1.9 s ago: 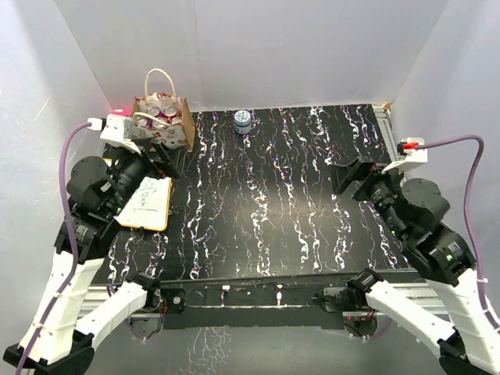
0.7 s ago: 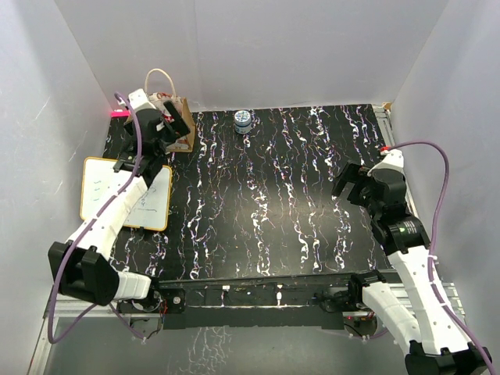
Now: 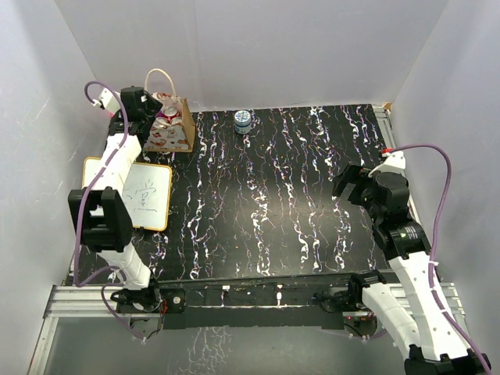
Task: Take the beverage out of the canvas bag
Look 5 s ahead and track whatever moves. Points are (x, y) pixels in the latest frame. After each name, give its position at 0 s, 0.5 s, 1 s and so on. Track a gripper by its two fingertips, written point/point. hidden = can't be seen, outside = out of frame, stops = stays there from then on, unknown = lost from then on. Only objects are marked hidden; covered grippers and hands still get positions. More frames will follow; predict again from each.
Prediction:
brown canvas bag: (162, 122) (162, 122) (162, 122) (165, 122) (189, 139) (207, 151) (216, 173) (214, 194) (210, 201) stops
red cola can: (173, 120) (173, 120) (173, 120) (175, 121) hidden (220, 151) (225, 172) (224, 194) (221, 201) stops
purple soda can: (178, 129) (178, 129) (178, 129) (181, 130) hidden (224, 163) (224, 187) (218, 210) (213, 217) stops
red cola can: (162, 129) (162, 129) hidden hidden hidden hidden (209, 191) (204, 200) (200, 207) stops
purple soda can: hidden hidden hidden hidden hidden hidden (195, 180) (191, 188) (188, 194) stops
purple soda can: (156, 118) (156, 118) hidden hidden hidden hidden (212, 173) (210, 183) (207, 189) stops
robot's left gripper: (140, 128)/(153, 105) (145, 129)/(153, 115) (167, 119)/(168, 119) (186, 129)/(186, 129) (216, 142)/(217, 142) (228, 164)/(228, 164) (215, 193)/(216, 193) (196, 212)/(197, 212) (184, 220)/(185, 219) (183, 222)/(184, 222) (180, 224)/(181, 223)
robot's right gripper: (335, 177)/(365, 184) (336, 177)/(366, 183) (338, 175)/(368, 181) (337, 176)/(367, 182) (337, 177)/(367, 183) (337, 177)/(367, 183) (335, 177)/(365, 183) (330, 179)/(359, 183) (310, 188)/(336, 189) (248, 193)/(274, 188) (213, 182)/(240, 173)

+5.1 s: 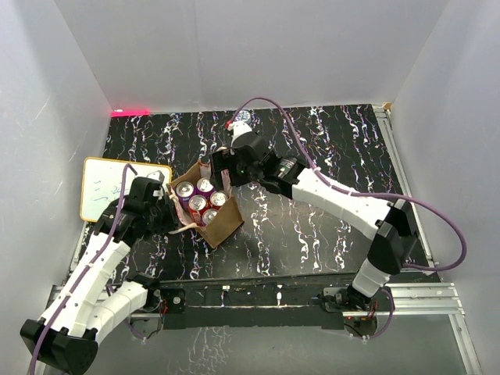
robot's left gripper: (179, 224)/(180, 224) (176, 230)/(177, 230) (175, 230)/(176, 229) (175, 231)/(176, 231) (176, 231)/(176, 231) (185, 231)/(185, 231) stops
robot's right gripper: (211, 181)/(237, 171) (199, 188)/(223, 175) (204, 195)/(227, 182) (208, 194)/(230, 183) (198, 191)/(215, 181) (216, 198)/(238, 185) (213, 185)/(238, 170) (206, 205)/(223, 192) (208, 204)/(228, 190) (207, 207)/(228, 194) (208, 206)/(223, 196)

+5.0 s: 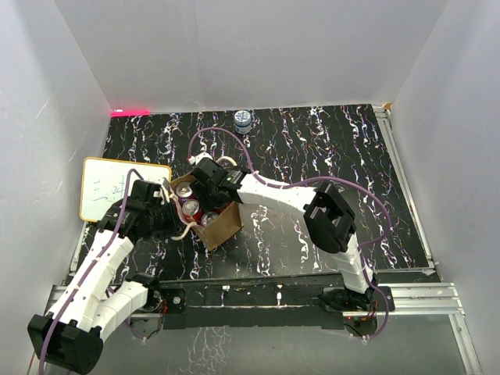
red cola can: (219, 205) (220, 204) (220, 198) (219, 190) (225, 194) (261, 208) (294, 215) (295, 196) (303, 189) stops
robot's left gripper: (185, 232)/(185, 232) (184, 232)/(185, 232) (183, 231)/(184, 230) (184, 229)/(184, 229) (184, 228)/(184, 228) (182, 227)/(183, 227) (180, 225)/(181, 225) stops
robot's right gripper: (208, 206)/(223, 196) (208, 204)/(224, 193) (205, 189)/(223, 179) (204, 177)/(223, 169) (205, 179)/(225, 171) (249, 198)/(269, 190) (284, 202)/(304, 198) (286, 185)/(305, 184) (295, 176)/(314, 176) (295, 177)/(313, 176) (291, 168)/(318, 168)

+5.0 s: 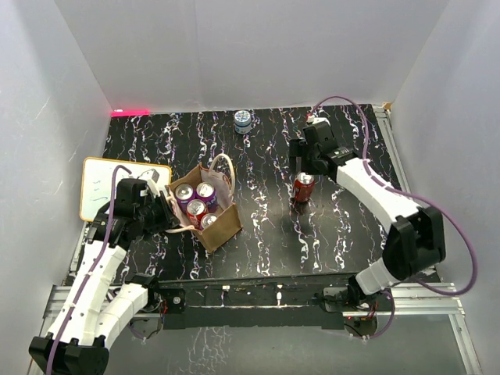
robot's right gripper: (292, 169)/(319, 168) (221, 201)/(246, 190) (189, 212)/(213, 198) (203, 222)/(225, 208) (199, 227)/(223, 211) (200, 228)/(223, 213) (205, 230)/(221, 219) (208, 226)/(225, 216) (210, 226)/(228, 215) (211, 234)/(232, 219) (214, 231)/(230, 218)

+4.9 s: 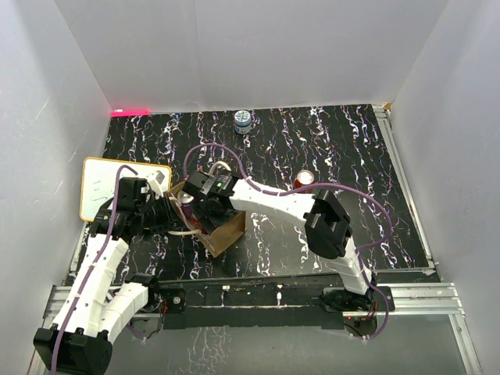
purple soda can: hidden (220, 215) (225, 202) (274, 204) (325, 207) (331, 192) (329, 186) stops
robot's right gripper: (214, 232)/(230, 220) (212, 220)/(229, 208) (212, 206)/(231, 193) (266, 196)/(289, 188) (323, 202)/(344, 205) (322, 182)/(341, 185) (321, 179)/(341, 182) (310, 159)/(337, 160) (205, 206)/(230, 197) (188, 209)/(215, 207) (193, 215)/(218, 213)

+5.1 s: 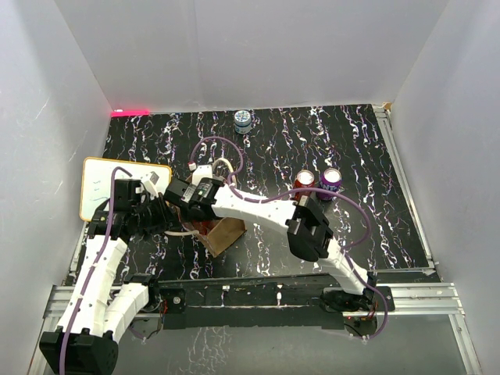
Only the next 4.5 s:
red cola can: (203, 220) (203, 220) (204, 219) (207, 214) (214, 207) (239, 198) (277, 198) hidden (383, 163) (370, 186)
robot's right gripper: (193, 217)/(218, 214) (195, 217)/(215, 215) (197, 218)/(217, 215) (195, 208)/(217, 202) (204, 205)/(226, 196) (235, 192)/(255, 179) (282, 196)/(306, 189) (315, 150)/(339, 150) (380, 150)/(402, 158) (365, 176)/(385, 184)

